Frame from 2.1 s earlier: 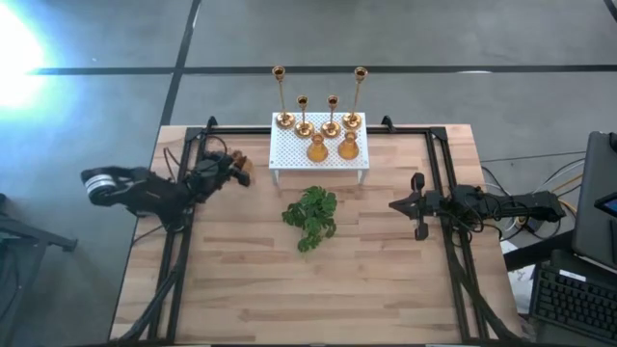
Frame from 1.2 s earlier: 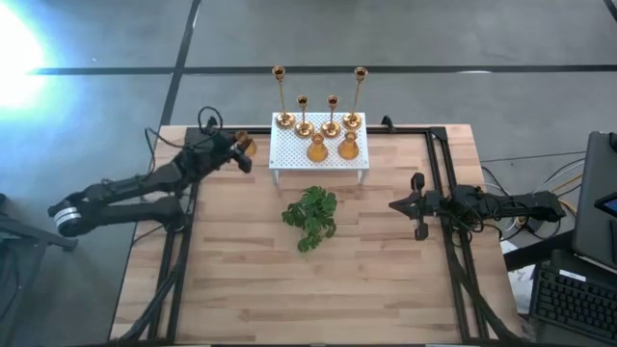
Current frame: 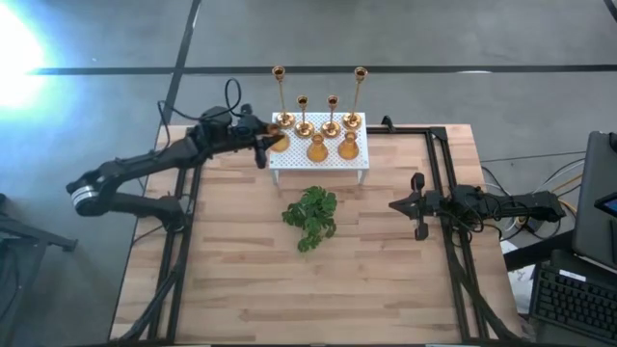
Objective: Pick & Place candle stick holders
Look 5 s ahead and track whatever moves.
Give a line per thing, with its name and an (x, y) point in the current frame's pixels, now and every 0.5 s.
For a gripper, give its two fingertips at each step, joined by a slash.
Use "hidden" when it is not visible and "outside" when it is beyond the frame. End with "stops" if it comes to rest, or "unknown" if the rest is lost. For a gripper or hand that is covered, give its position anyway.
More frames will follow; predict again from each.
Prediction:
amber glass candle holder: (278, 139) (286, 143) stops
robot's left gripper: (279, 124)/(282, 131) (288, 129)/(290, 136) (289, 131)/(291, 137) (294, 133)/(295, 139) (294, 134)/(294, 141) (292, 133)/(293, 139) (292, 136)/(293, 142) (292, 135)/(293, 142) (291, 131)/(293, 141) stops

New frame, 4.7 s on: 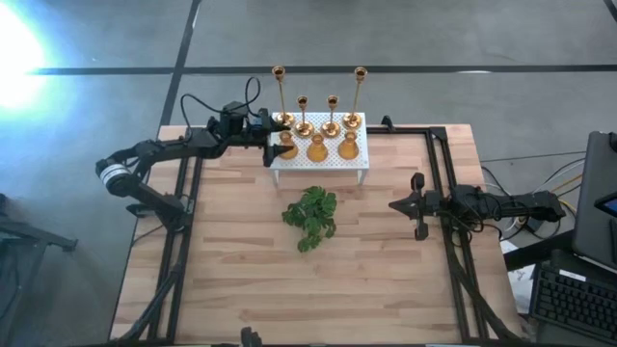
robot's left gripper: (290, 127)/(293, 144) (288, 130)/(291, 147) (273, 140)/(274, 156) (258, 141)/(258, 149) (239, 184)/(235, 194) (233, 203)/(229, 213) (238, 218)/(234, 228) (242, 211)/(240, 221) (244, 203)/(244, 213) stops

